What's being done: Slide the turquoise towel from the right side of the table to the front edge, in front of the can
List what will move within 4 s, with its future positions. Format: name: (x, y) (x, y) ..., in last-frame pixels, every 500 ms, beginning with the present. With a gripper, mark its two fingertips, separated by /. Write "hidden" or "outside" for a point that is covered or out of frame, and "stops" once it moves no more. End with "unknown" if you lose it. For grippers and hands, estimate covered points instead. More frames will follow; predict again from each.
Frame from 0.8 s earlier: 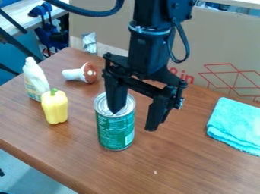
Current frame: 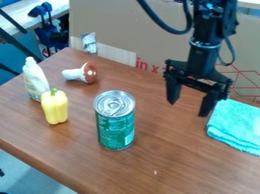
turquoise towel: (241, 126) (241, 126) (241, 126) (241, 126) (233, 136) (213, 162) (202, 178) (195, 190) (195, 190)
black robot gripper: (172, 104)/(202, 116) (194, 105)/(224, 112) (210, 113)/(240, 122) (205, 119)/(233, 127) (192, 133)/(221, 141) (168, 157)/(198, 169) (153, 178)/(187, 184) (145, 181)/(182, 185) (148, 142)/(186, 158)

